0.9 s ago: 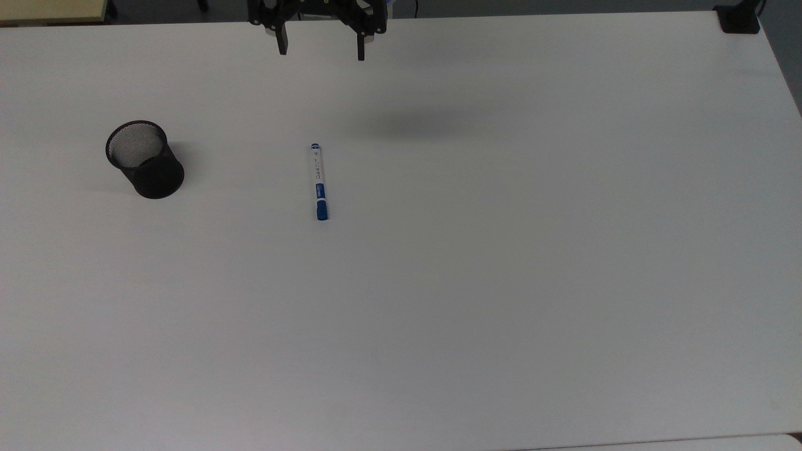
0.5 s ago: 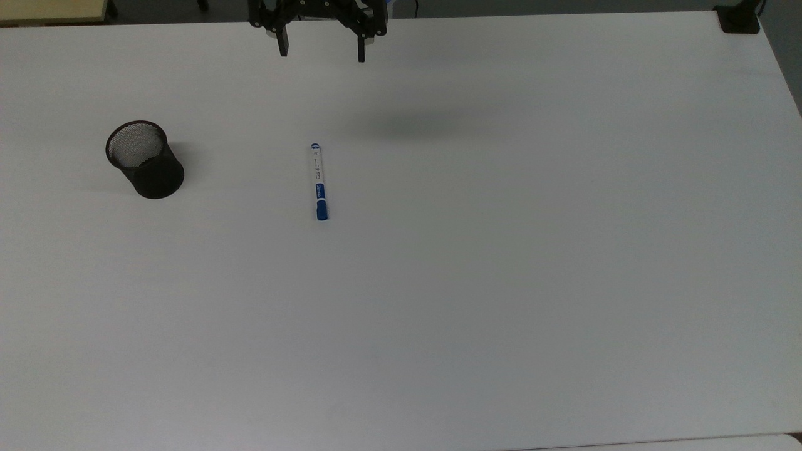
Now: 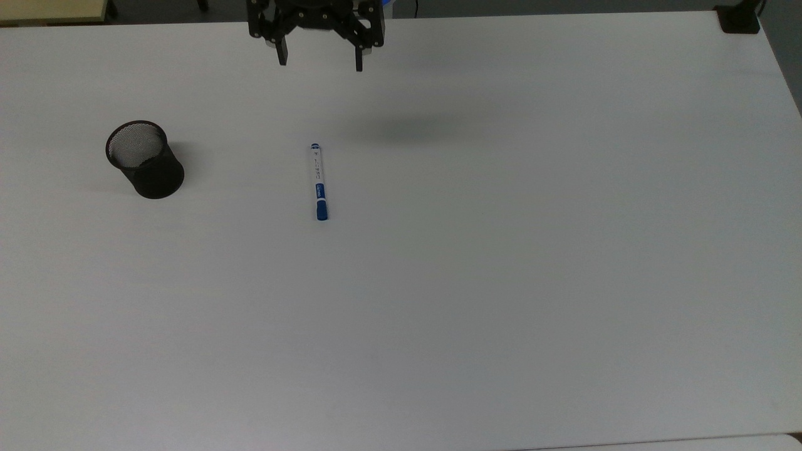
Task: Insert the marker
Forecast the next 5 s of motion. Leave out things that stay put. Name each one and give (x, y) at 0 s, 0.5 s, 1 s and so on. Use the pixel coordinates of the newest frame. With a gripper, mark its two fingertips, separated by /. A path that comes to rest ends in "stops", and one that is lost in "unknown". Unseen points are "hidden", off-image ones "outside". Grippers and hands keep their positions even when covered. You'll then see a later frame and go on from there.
blue and white marker: (320, 182) (320, 182) (319, 182) (318, 182) (311, 185) (259, 177) (137, 148) (96, 143) (128, 149) (138, 159) (135, 158)
gripper: (286, 60)/(356, 66) (291, 139)/(350, 144) (300, 187)/(343, 190) (310, 203)/(325, 204) (308, 207)/(318, 209) (247, 196)/(258, 199) (109, 162)/(120, 168) (71, 157)/(83, 163) (85, 165)/(99, 172) (124, 173)/(182, 193) (252, 128)/(320, 138)

